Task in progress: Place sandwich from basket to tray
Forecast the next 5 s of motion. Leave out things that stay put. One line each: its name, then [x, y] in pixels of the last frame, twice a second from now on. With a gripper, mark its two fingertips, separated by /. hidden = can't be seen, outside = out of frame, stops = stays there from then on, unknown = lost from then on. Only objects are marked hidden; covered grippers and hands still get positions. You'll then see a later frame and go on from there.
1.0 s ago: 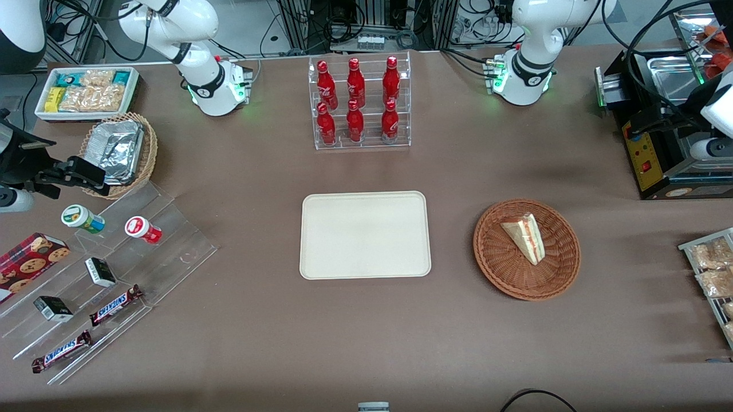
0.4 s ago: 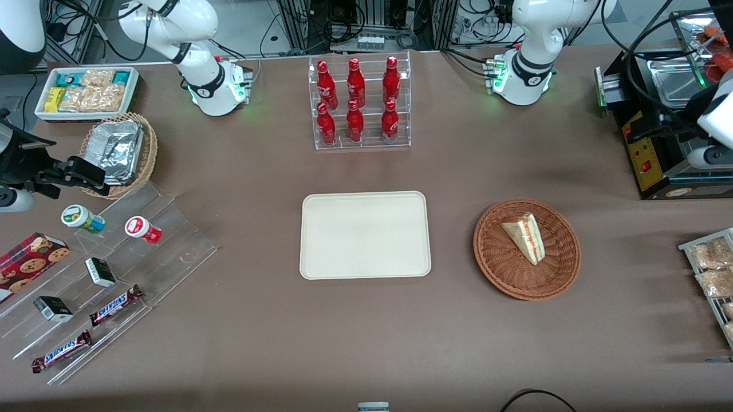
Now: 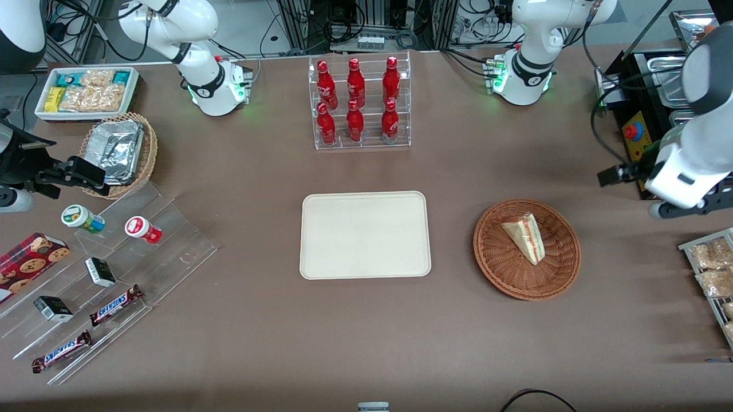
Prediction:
triangular sandwich: [525, 237] [525, 237] [525, 237] [525, 237] [525, 237] [525, 237] [527, 227] [514, 220] [458, 219] [401, 219] [364, 219]
gripper: [606, 180]/[651, 171] [571, 222]/[604, 204] [542, 241]/[570, 221] [524, 244]/[551, 225] [517, 240]/[542, 223] [518, 235]/[534, 224] [526, 227]/[532, 223] [518, 206]/[523, 203] [432, 197]/[437, 195] [371, 205]/[376, 205] [362, 208]/[367, 208]

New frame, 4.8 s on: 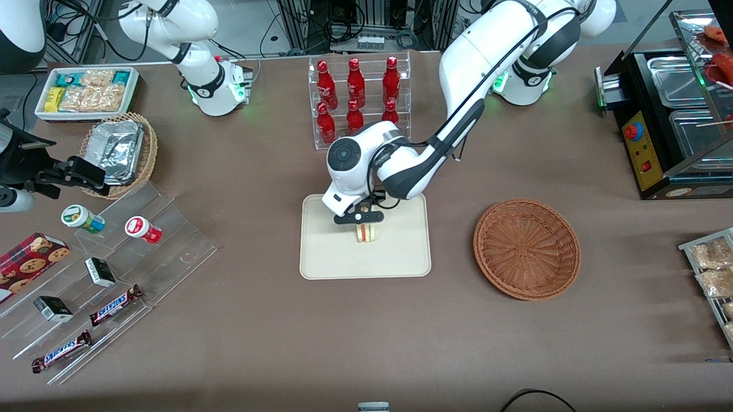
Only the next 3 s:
gripper: [363, 208]/[368, 207] [362, 209]/[369, 208] [362, 206]/[392, 201] [412, 199]/[448, 184] [486, 185]/[525, 167] [545, 164]/[588, 152] [583, 148]/[628, 140]

